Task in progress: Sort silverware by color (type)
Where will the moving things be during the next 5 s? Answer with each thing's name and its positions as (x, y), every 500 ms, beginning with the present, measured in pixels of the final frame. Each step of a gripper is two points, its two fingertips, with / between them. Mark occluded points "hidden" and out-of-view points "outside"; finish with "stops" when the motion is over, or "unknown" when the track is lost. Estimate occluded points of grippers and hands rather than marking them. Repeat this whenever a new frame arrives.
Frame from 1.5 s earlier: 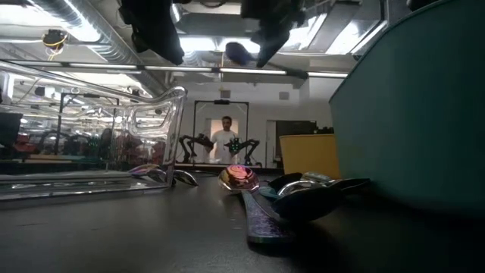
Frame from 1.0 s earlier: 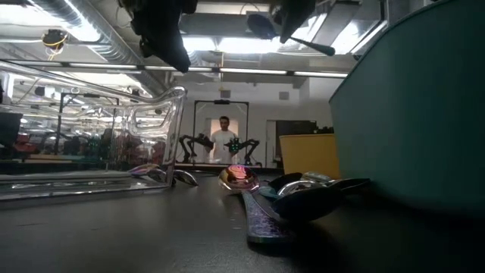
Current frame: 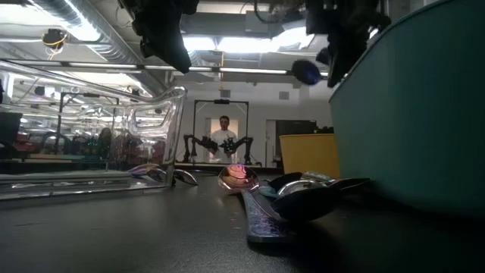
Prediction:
iridescent spoon: (324, 75) (322, 99) (321, 123) (320, 129) (320, 125) (322, 130) hidden hidden hidden hidden hidden
left gripper: (185, 74)/(189, 64) (185, 73)/(190, 64) (186, 73)/(190, 64) (186, 73)/(190, 64) (186, 73)/(190, 64) (186, 73)/(190, 64) (186, 73)/(190, 64) (186, 73)/(190, 64) (187, 73)/(191, 65) (194, 75)/(198, 68) (201, 77)/(204, 70)
right gripper: (330, 87)/(333, 83) (330, 109)/(334, 105) (330, 130)/(335, 127) (329, 136)/(333, 134) (325, 133)/(330, 131) (330, 139)/(335, 136) (333, 142)/(342, 141) (333, 143)/(345, 143) stops

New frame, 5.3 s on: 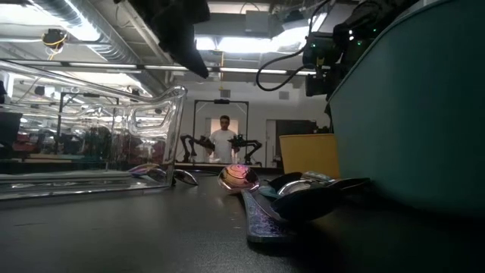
left gripper: (205, 78)/(208, 72) (196, 96)/(200, 92) (194, 127)/(199, 124) (180, 163)/(190, 157) (172, 182)/(185, 174) (172, 184)/(185, 176) (171, 184)/(183, 176) (170, 184)/(181, 177) (170, 183)/(180, 177) stops
right gripper: (333, 143)/(346, 143) (333, 143)/(346, 143) (333, 143)/(346, 143) (333, 143)/(346, 143) (333, 143)/(346, 143) (333, 143)/(346, 143) (333, 143)/(346, 143) (333, 143)/(346, 143) (334, 135)/(346, 135) (336, 122)/(348, 123) (337, 110)/(349, 110)

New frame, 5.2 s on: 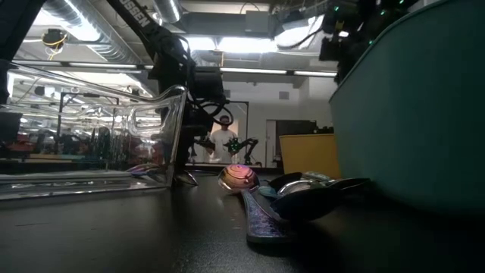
iridescent spoon: (153, 171) (191, 149) (230, 127) (268, 86) (282, 71) (300, 84) (309, 110) (311, 128) hidden hidden hidden
left gripper: (173, 181)/(177, 179) (208, 153)/(212, 150) (244, 125)/(248, 121) (277, 77)/(280, 73) (289, 57)/(291, 52) (307, 73)/(309, 69) (315, 104)/(318, 100) (316, 129)/(319, 124) (314, 132)/(318, 127) stops
right gripper: (338, 105)/(349, 105) (341, 91)/(351, 92) (344, 76)/(353, 78) (344, 74)/(354, 75) (346, 71)/(355, 73) (343, 57)/(356, 61) stops

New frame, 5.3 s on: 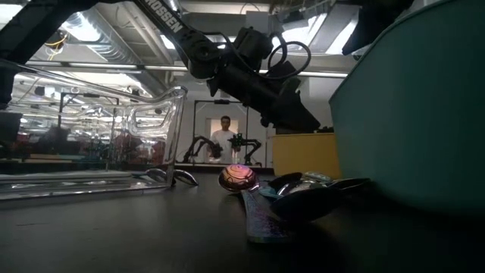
left gripper: (311, 134)/(321, 124) (319, 118)/(327, 107) (321, 100)/(327, 89) (297, 91)/(302, 82) (266, 112)/(261, 108) (270, 148)/(256, 148) (273, 170)/(259, 170) (270, 178)/(257, 177) (269, 185)/(256, 182) (268, 187)/(259, 185) (267, 187)/(261, 185)

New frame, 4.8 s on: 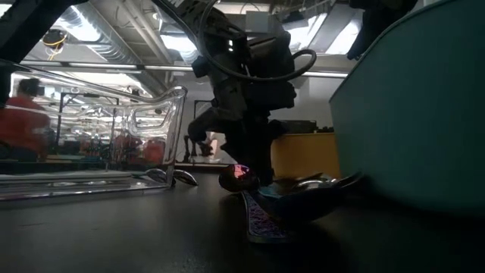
black spoon: (278, 183) (278, 183) (270, 174) (265, 135) (281, 88) (304, 53) (318, 34) (318, 32) (317, 31) stops
left gripper: (267, 187)/(261, 185) (267, 187)/(261, 185) (256, 176)/(252, 174) (253, 140)/(253, 138) (268, 95)/(273, 91) (293, 62)/(298, 57) (308, 44)/(313, 37) (308, 43)/(313, 35) (307, 42)/(313, 34) stops
right gripper: (348, 57)/(358, 59) (348, 57)/(358, 59) (348, 57)/(358, 59) (348, 57)/(358, 59) (348, 57)/(358, 59) (347, 55)/(357, 59) (333, 45)/(339, 54) (303, 41)/(304, 53) (287, 50)/(289, 62) (282, 47)/(284, 60) (283, 40)/(282, 55)

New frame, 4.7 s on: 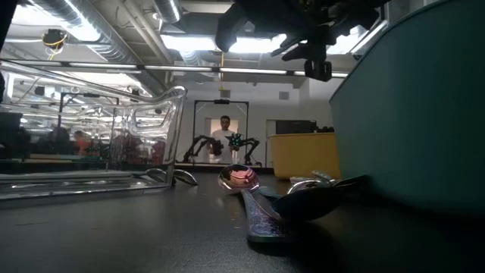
black spoon: (315, 30) (314, 29) (314, 27) (314, 27) (314, 27) (314, 27) (316, 29) (318, 32) (318, 38) (324, 48) (326, 50)
left gripper: (306, 40)/(311, 33) (305, 39)/(311, 31) (304, 35)/(309, 27) (304, 35)/(309, 28) (304, 35)/(309, 28) (304, 36)/(309, 28) (306, 36)/(311, 29) (307, 36)/(311, 29) (307, 37)/(312, 27) (308, 40)/(313, 23) (307, 40)/(314, 18)
right gripper: (280, 46)/(282, 59) (284, 37)/(283, 52) (283, 39)/(283, 53) (283, 37)/(284, 53) (283, 34)/(284, 53) (282, 32)/(284, 54) (281, 38)/(283, 52) (281, 40)/(280, 48) (280, 38)/(278, 42) stops

